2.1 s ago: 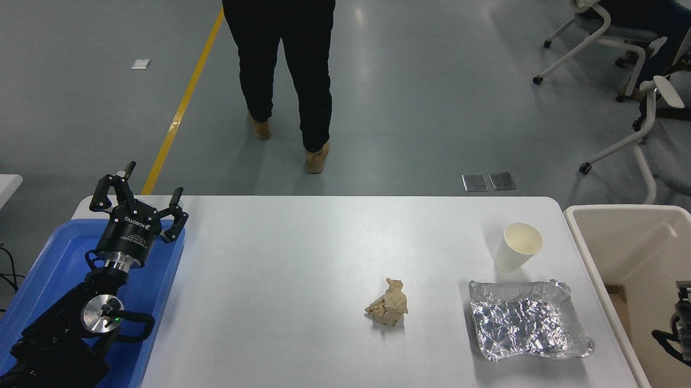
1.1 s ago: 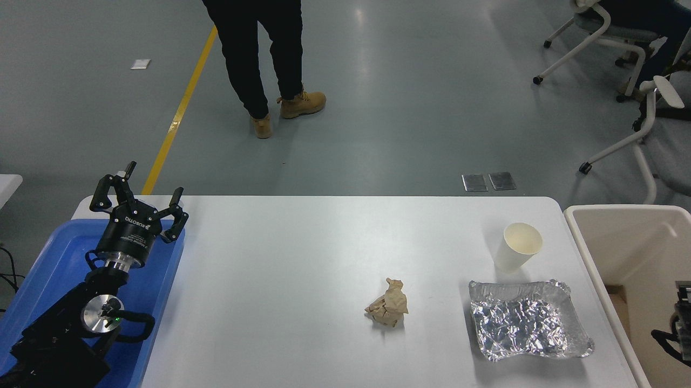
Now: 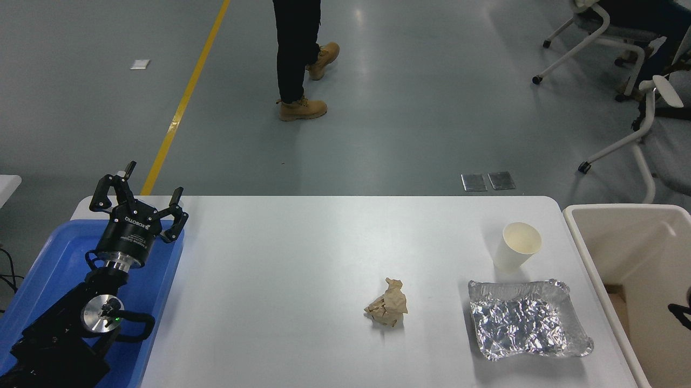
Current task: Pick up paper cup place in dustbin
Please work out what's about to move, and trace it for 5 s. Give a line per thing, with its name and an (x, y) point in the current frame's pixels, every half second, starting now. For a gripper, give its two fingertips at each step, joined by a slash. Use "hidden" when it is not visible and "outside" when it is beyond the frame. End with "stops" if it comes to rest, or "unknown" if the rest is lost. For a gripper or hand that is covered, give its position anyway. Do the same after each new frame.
white paper cup: (518, 247) (518, 247) (518, 247) (518, 247) (518, 247) (518, 247) (518, 247) (518, 247) (520, 245) (527, 221) (546, 156)
robot's right gripper: outside (672, 138)/outside (587, 105)/(636, 128) (519, 153)/(578, 165) (515, 179)/(578, 187) (538, 200)/(595, 207) (534, 230)/(583, 238) (537, 240)/(579, 250) (544, 246)/(544, 246) (542, 227)/(542, 227) (570, 161)/(570, 161)

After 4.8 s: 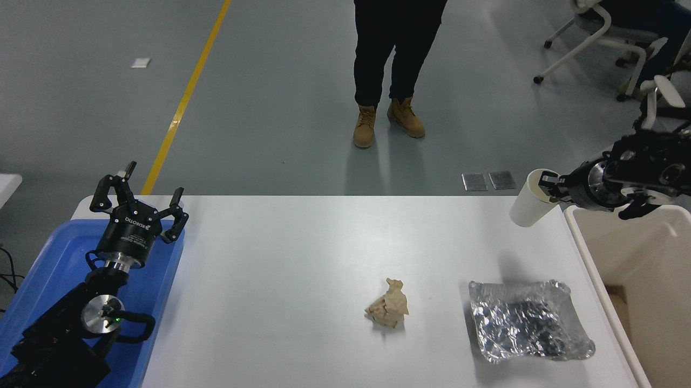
white paper cup: (536, 197) (560, 99) (638, 75) hidden hidden (685, 315) (675, 318) (620, 329) stops
robot's right gripper: (557, 196)/(557, 196) (588, 98)/(588, 98) (664, 62)/(664, 62) outside outside outside outside outside (615, 179)/(649, 213) (547, 148)/(592, 175) (517, 170)/(575, 191)

